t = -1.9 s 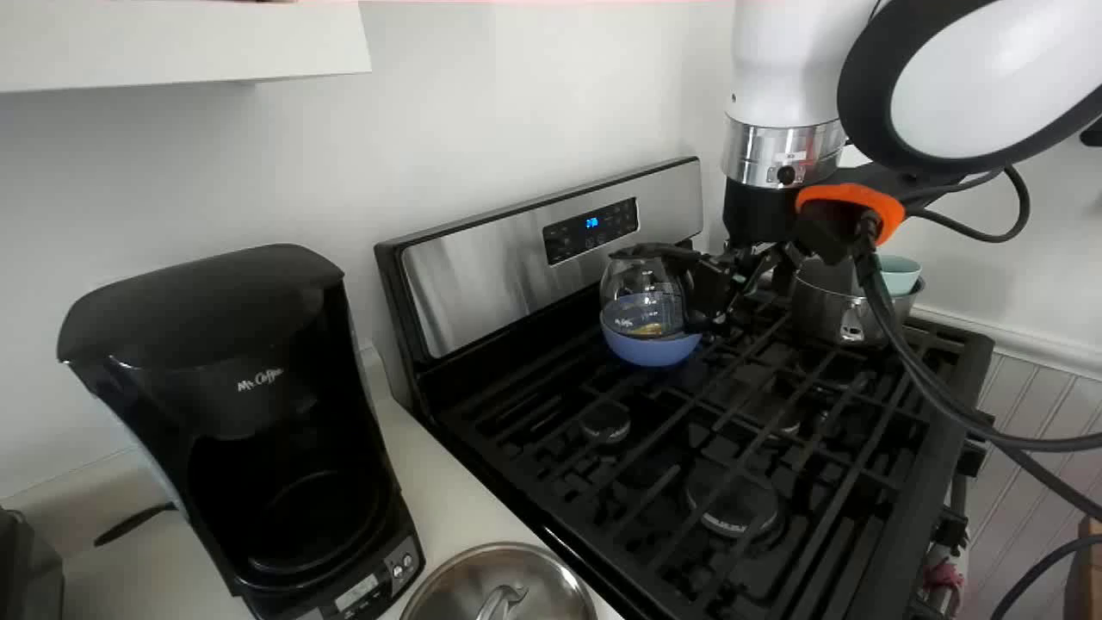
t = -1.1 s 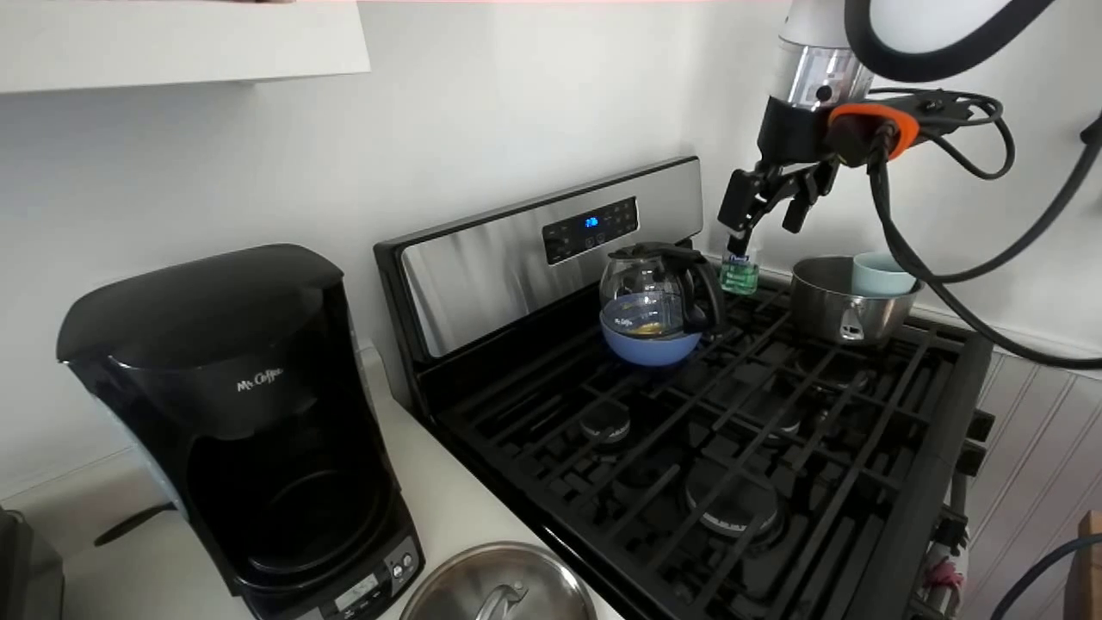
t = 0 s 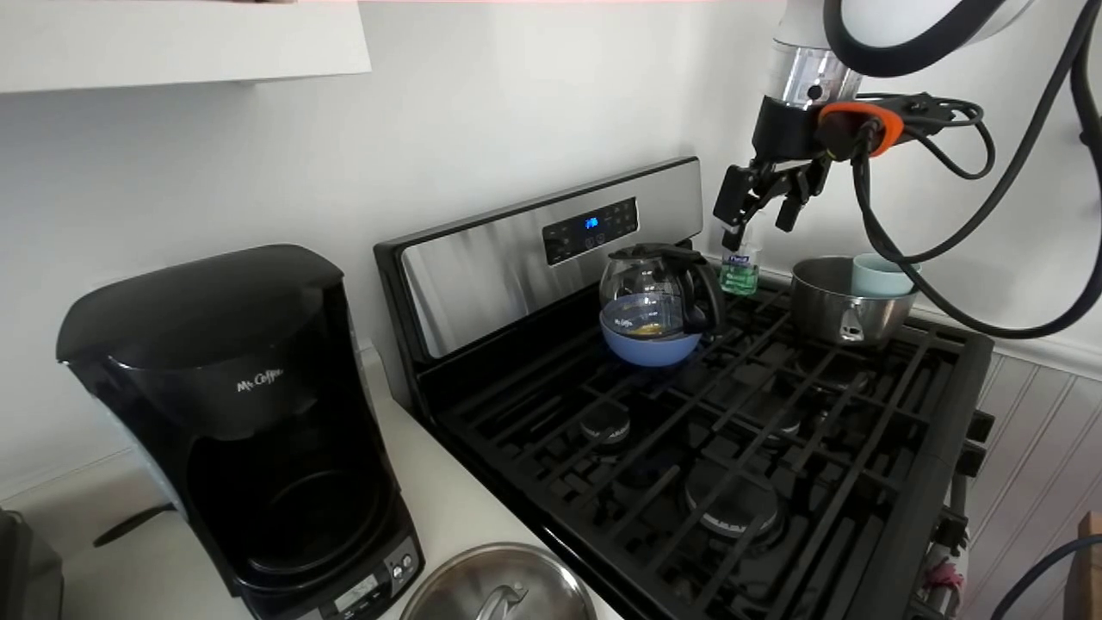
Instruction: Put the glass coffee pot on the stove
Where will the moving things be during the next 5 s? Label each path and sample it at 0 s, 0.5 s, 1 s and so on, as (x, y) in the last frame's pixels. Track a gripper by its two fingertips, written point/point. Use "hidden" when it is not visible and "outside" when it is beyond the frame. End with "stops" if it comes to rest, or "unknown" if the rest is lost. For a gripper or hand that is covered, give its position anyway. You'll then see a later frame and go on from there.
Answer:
gripper: (781, 228)/(732, 247) (781, 229)/(732, 247) (778, 229)/(730, 248) (753, 236)/(709, 256) (716, 248)/(679, 266) (706, 253)/(672, 269) (696, 263)/(680, 270) (692, 261)/(679, 268) (687, 241)/(674, 247) (692, 247)/(679, 254) (715, 264)/(690, 279)

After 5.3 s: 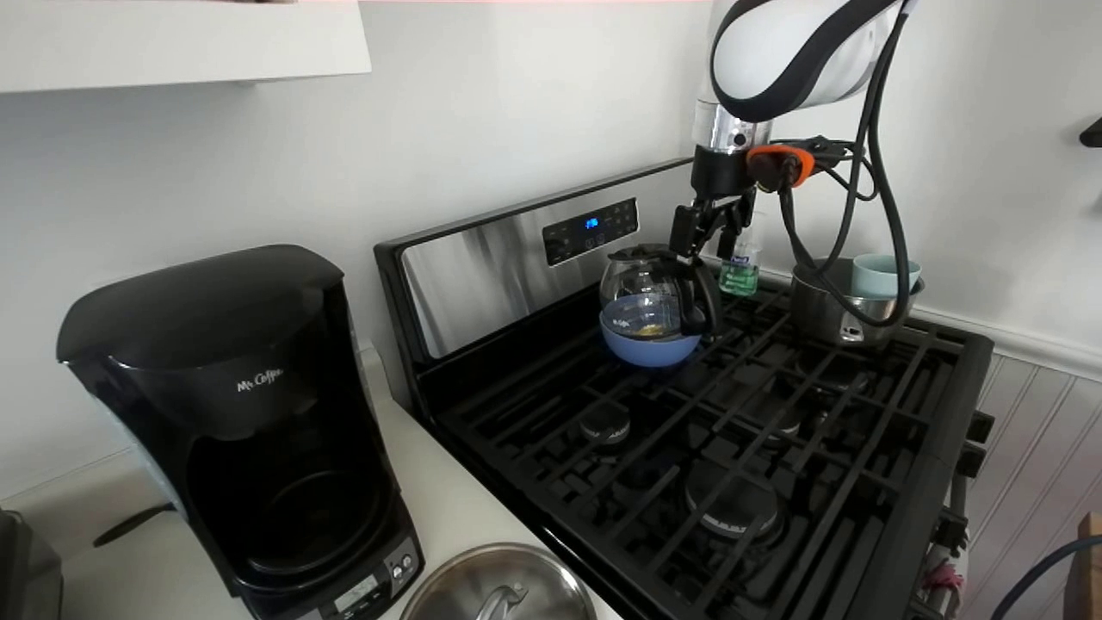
glass coffee pot: (656, 294) (656, 294) (656, 294) (656, 294) (655, 293) (651, 286) (654, 274) (664, 263) (656, 278) (647, 296) (636, 324)
gripper: (723, 258)/(688, 277) (737, 240)/(698, 257) (719, 259)/(685, 273) (702, 272)/(682, 281) (696, 272)/(682, 278) (689, 263)/(675, 269) (693, 253)/(679, 259) (707, 243)/(694, 249) (712, 250)/(700, 259) (697, 265)/(688, 277) (681, 286)/(674, 302)

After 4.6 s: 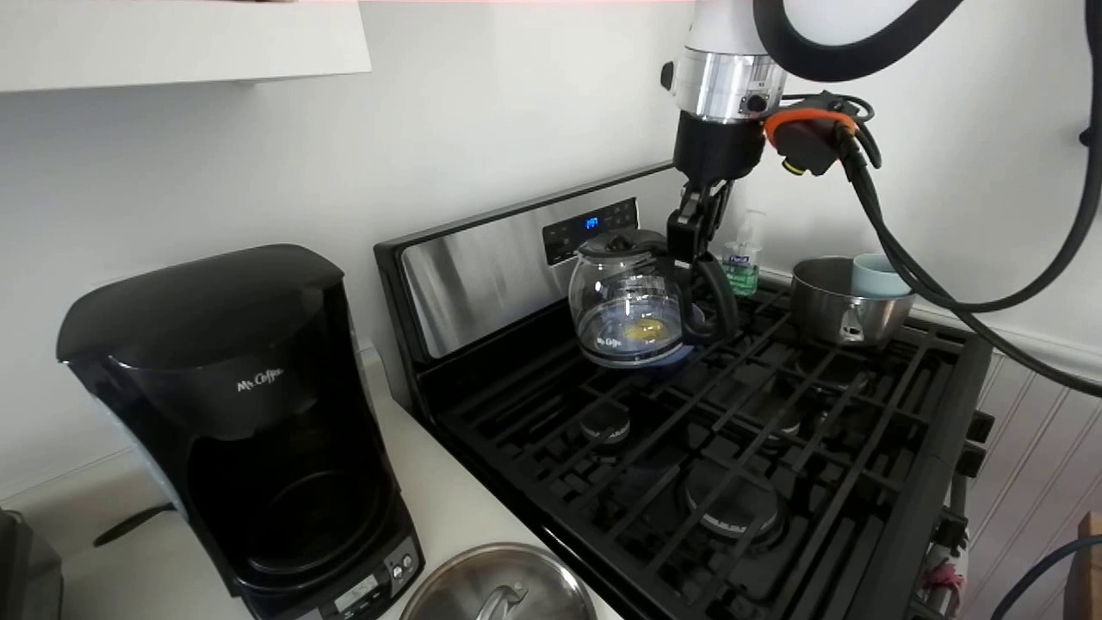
glass coffee pot: (646, 300) (634, 330) (629, 358) (625, 386) (604, 405) (593, 414) (592, 411) (592, 406) (592, 406) (599, 413) (599, 413)
gripper: (692, 267)/(683, 280) (681, 292)/(674, 308) (681, 323)/(675, 341) (676, 346)/(671, 365) (656, 365)/(652, 384) (644, 378)/(640, 396) (642, 373)/(638, 390) (644, 374)/(639, 391) (644, 376)/(639, 392) (650, 360)/(639, 396) (651, 329)/(635, 372)

